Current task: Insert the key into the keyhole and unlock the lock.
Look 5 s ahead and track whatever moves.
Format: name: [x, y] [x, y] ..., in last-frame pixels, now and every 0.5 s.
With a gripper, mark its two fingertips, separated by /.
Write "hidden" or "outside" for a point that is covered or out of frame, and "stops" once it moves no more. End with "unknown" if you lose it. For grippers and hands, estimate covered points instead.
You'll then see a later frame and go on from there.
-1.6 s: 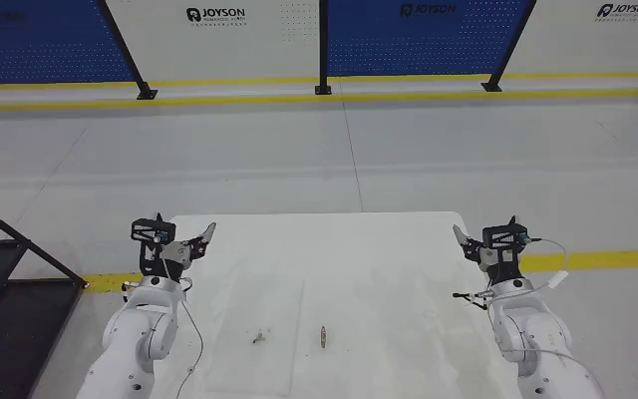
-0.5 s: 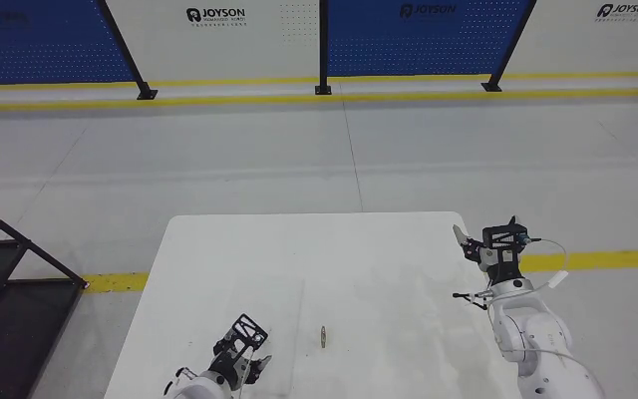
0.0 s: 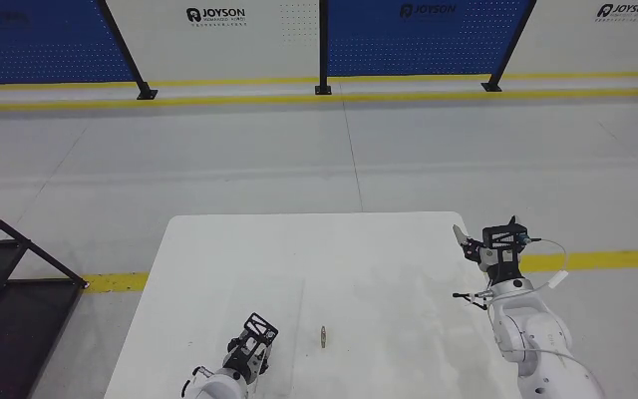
robot's left gripper: [247, 327]/[275, 349] [252, 329]/[270, 343] [260, 332]/[265, 336] [261, 332]/[262, 333] [257, 325]/[258, 325] [244, 282]/[245, 283] [230, 284]/[231, 285] stops
robot's right gripper: [448, 227]/[512, 218] [448, 227]/[512, 218] [448, 227]/[512, 218] [448, 227]/[512, 218] [448, 227]/[512, 218] [440, 234]/[503, 222] [383, 297]/[440, 266] [347, 330]/[397, 288] [315, 349]/[360, 300] [301, 360]/[340, 313] [300, 361]/[330, 323]

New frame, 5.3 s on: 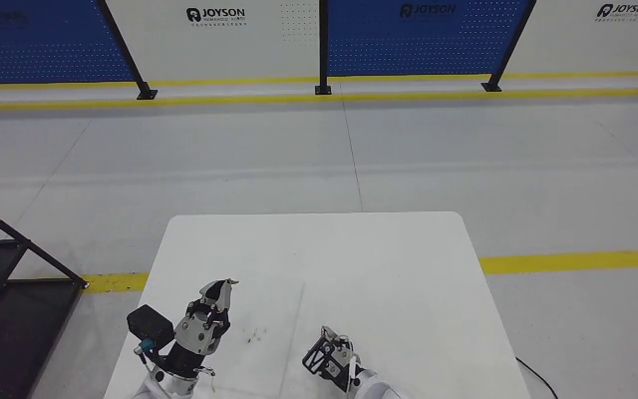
small silver key: [231, 281] [231, 281] [230, 279] [231, 277] [236, 281] [247, 285] [262, 298] [269, 295] stops
brass padlock: [323, 337] [322, 336] [320, 327] [316, 315] [313, 319] [316, 306] [315, 288] [312, 286] [305, 288] stops
robot's left gripper: [230, 279]/[231, 280] [230, 279]/[231, 280] [230, 279]/[231, 280] [227, 276]/[228, 276] [232, 280]/[233, 280] [244, 282]/[244, 282] [254, 295]/[254, 296] [266, 293]/[266, 293] stops
robot's right gripper: [305, 353]/[326, 328] [310, 343]/[323, 329] [316, 328]/[317, 327] [305, 314]/[305, 313] [306, 318]/[307, 317] [317, 300]/[317, 299] [308, 284]/[308, 284] [304, 281]/[303, 281] [297, 284]/[297, 283] stops

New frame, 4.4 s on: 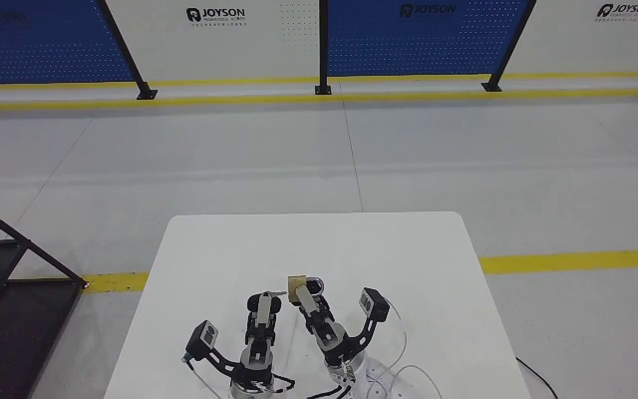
small silver key: [273, 294] [274, 294] [274, 293] [275, 292] [277, 293] [281, 293] [287, 294] [286, 301] [282, 306] stops
brass padlock: [303, 288] [303, 289] [304, 289] [304, 289] [301, 290] [301, 290] [310, 292] [308, 297] [303, 300] [300, 303] [299, 305]
robot's left gripper: [267, 292]/[267, 292] [267, 291]/[267, 292] [267, 290]/[267, 291] [269, 290]/[269, 291] [270, 290]/[270, 290] [275, 288]/[275, 295] [262, 287]/[260, 325] [269, 301]/[269, 317] [276, 300]/[277, 311] [276, 303]/[276, 308] [279, 306]/[279, 306]
robot's right gripper: [296, 284]/[296, 284] [294, 286]/[294, 285] [295, 286]/[295, 285] [296, 285]/[296, 284] [293, 287]/[293, 286] [294, 287]/[293, 286] [303, 288]/[303, 287] [301, 294]/[301, 293] [293, 299]/[293, 298] stops

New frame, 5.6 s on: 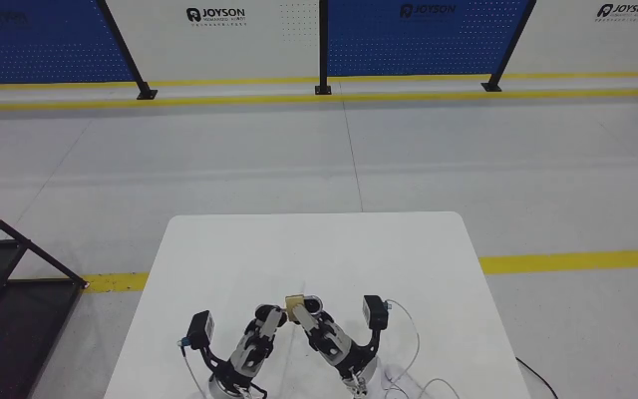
small silver key: [283, 310] [287, 311] [290, 313] [293, 314] [296, 315] [294, 317] [295, 320] [294, 322] [293, 323] [295, 321] [299, 318]
brass padlock: [301, 307] [308, 307] [311, 308] [313, 309] [316, 309] [314, 311] [309, 313] [306, 314] [305, 315] [306, 315] [312, 312]
robot's left gripper: [279, 305]/[280, 308] [274, 300]/[270, 334] [278, 299]/[274, 335] [287, 299]/[283, 323] [291, 306]/[289, 317] [291, 313]/[291, 314] [294, 318]/[294, 318] [290, 320]/[290, 320] [292, 321]/[292, 322] [292, 320]/[293, 322] [289, 314]/[290, 337]
robot's right gripper: [292, 304]/[292, 303] [299, 304]/[299, 303] [302, 302]/[302, 301] [310, 309]/[310, 308] [307, 307]/[307, 306] [303, 309]/[303, 308] [300, 312]/[300, 311] [299, 313]/[299, 312] [294, 318]/[294, 317] [296, 315]/[296, 314] [304, 309]/[304, 308]

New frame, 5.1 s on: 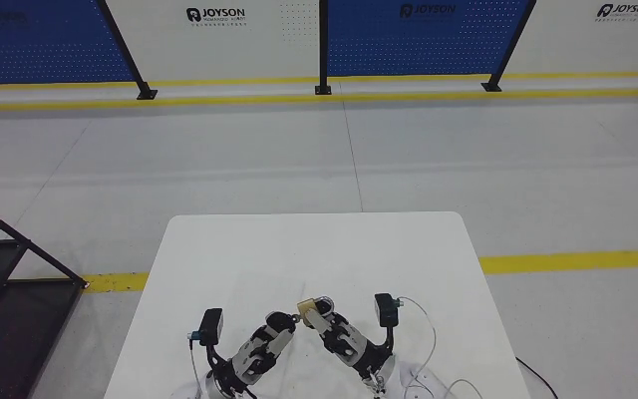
small silver key: [300, 317] [298, 318] [296, 319] [297, 318] [298, 316] [298, 315] [297, 315] [292, 319] [280, 328] [269, 337] [262, 342]
brass padlock: [313, 311] [311, 312] [309, 313] [310, 312] [310, 312] [311, 311] [311, 310] [305, 313] [291, 322] [278, 331] [269, 336]
robot's left gripper: [290, 315]/[292, 336] [293, 317]/[294, 328] [293, 321]/[293, 321] [293, 319]/[293, 320] [294, 314]/[294, 315] [295, 315]/[296, 316] [294, 317]/[294, 317] [284, 309]/[299, 326] [230, 309]/[261, 352] [214, 306]/[247, 338] [221, 301]/[257, 332]
robot's right gripper: [304, 309]/[304, 308] [301, 311]/[301, 310] [298, 312]/[298, 311] [298, 312]/[298, 311] [298, 312]/[298, 311] [297, 311]/[297, 310] [298, 310]/[299, 309] [300, 307]/[300, 307] [280, 312]/[281, 311] [254, 340]/[256, 340] [242, 358]/[277, 339]

